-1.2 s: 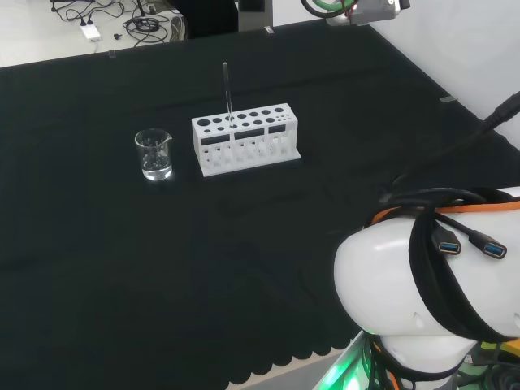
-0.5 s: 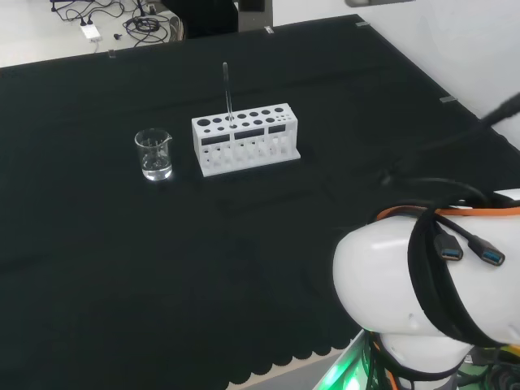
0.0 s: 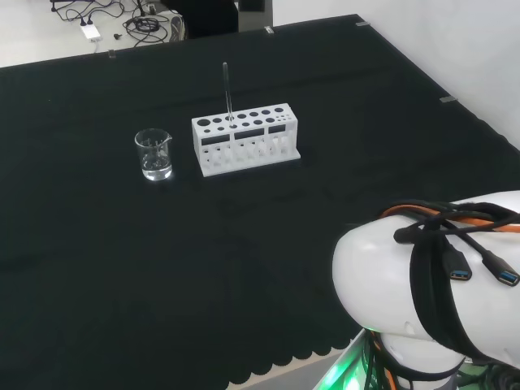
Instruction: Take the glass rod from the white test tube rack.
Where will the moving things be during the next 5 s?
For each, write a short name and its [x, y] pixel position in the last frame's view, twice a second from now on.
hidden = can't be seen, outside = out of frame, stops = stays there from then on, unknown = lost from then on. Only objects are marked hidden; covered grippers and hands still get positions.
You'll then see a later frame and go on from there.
robot's hand: outside outside outside outside outside outside outside outside [197, 4] [197, 12] [203, 22]

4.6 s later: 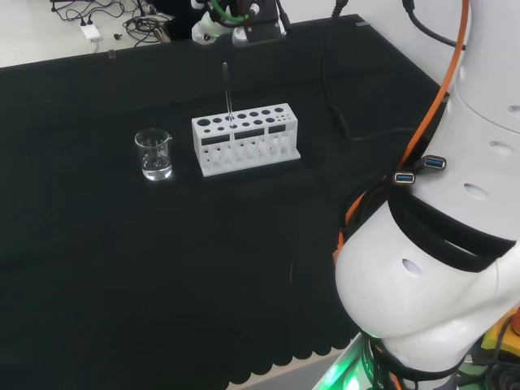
clear glass rod: [230, 111] [230, 111] [230, 111] [230, 111] [230, 111] [230, 111] [230, 110] [230, 106] [231, 102] [232, 85] [234, 65]
robot's hand: [197, 14] [204, 24] [203, 40] [209, 50] [213, 61] [220, 68] [219, 69] [221, 68] [227, 50] [225, 38] [229, 15]

